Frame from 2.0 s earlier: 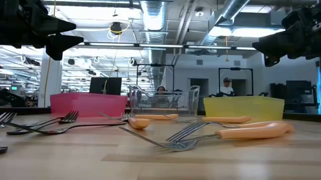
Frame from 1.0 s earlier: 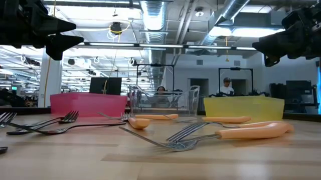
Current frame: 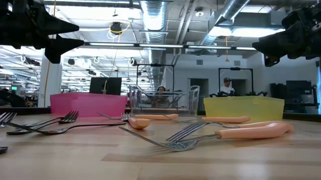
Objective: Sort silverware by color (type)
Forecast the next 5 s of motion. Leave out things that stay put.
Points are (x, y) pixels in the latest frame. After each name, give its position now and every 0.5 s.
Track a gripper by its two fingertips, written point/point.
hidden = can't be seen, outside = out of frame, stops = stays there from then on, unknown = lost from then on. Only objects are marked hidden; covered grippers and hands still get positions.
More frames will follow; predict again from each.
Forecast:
robot's left gripper: (83, 43)/(79, 31) (81, 49)/(83, 33) (81, 42)/(81, 25) (81, 13)/outside outside outside outside outside outside outside outside
robot's right gripper: (259, 43)/(253, 49) (259, 40)/(252, 46) (260, 17)/(254, 28) (259, 4)/(254, 15) outside outside/(223, 12) (219, 34)/(210, 43) (223, 91)/(215, 93) (273, 82)/(275, 89) outside outside

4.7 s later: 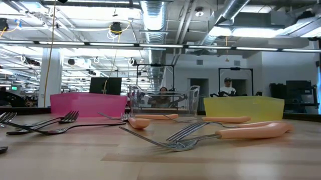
peach-handled knife: hidden hidden hidden hidden hidden hidden hidden (299, 84) (251, 70) (203, 55) (183, 51)
robot's left gripper: outside outside outside stops
robot's right gripper: outside outside outside outside outside outside outside outside (266, 80)/(268, 82) (197, 56)/(198, 59) (176, 35)/(177, 37)

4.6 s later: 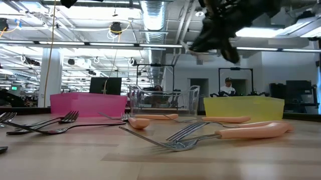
peach-handled knife: (194, 52) (180, 51) (166, 51) (158, 64) (159, 78) (160, 87) (164, 93) (168, 99) (166, 107) (162, 112) (162, 112)
robot's right gripper: (187, 49)/(189, 52) (176, 37)/(177, 38) (161, 42)/(162, 44) (156, 62)/(157, 62) (160, 72)/(161, 72) (160, 84)/(161, 84) (169, 91)/(170, 91) (172, 99)/(173, 98) (174, 100)/(176, 99) (166, 81)/(169, 81) (166, 35)/(168, 38)

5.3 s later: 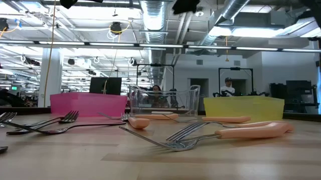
robot's left gripper: (102, 1)/outside outside outside (109, 1)/outside (112, 5)/outside outside outside outside outside (105, 6)/outside (101, 4)/outside
robot's right gripper: (173, 8)/(175, 13) outside outside outside/(274, 3) (265, 55)/(256, 59) (222, 44)/(217, 49) (215, 48)/(213, 52) (207, 47)/(205, 51) (191, 44)/(191, 48) (182, 72)/(183, 75) (183, 92)/(183, 93)

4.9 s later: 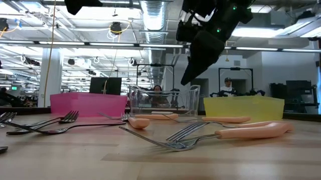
peach-handled fork: (211, 120) (211, 120) (211, 120) (211, 120) (218, 120) (211, 96) (207, 58) (232, 71) (238, 85) (246, 98) (249, 102)
robot's left gripper: (102, 4)/outside (101, 5)/outside (101, 5)/outside (103, 8)/outside (102, 10)/outside (102, 10)/outside (102, 10)/outside (102, 11)/outside (102, 12)/outside (100, 14)/(101, 0) (100, 14)/(101, 1)
robot's right gripper: (182, 85)/(182, 87) (195, 107)/(193, 105) (203, 125)/(199, 121) (208, 128)/(204, 123) (211, 127)/(210, 126) (195, 94)/(195, 94) (196, 56)/(197, 56) (225, 71)/(227, 71) (238, 82)/(240, 83) (246, 97)/(248, 97) (248, 101)/(251, 101)

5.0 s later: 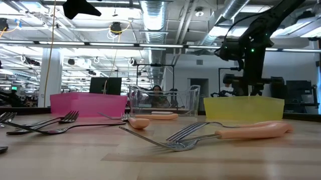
robot's left gripper: (100, 14)/(101, 1) (99, 16)/(101, 3) (99, 17)/(100, 4) (96, 19)/(95, 6) (72, 43)/(65, 29) (58, 69)/(70, 63) (63, 82)/(79, 74) (61, 94)/(82, 84) (66, 90)/(87, 80) stops
robot's right gripper: (248, 101)/(251, 101) (248, 107)/(250, 107) (245, 109)/(251, 109) (229, 90)/(238, 91) (217, 56)/(223, 58) stops

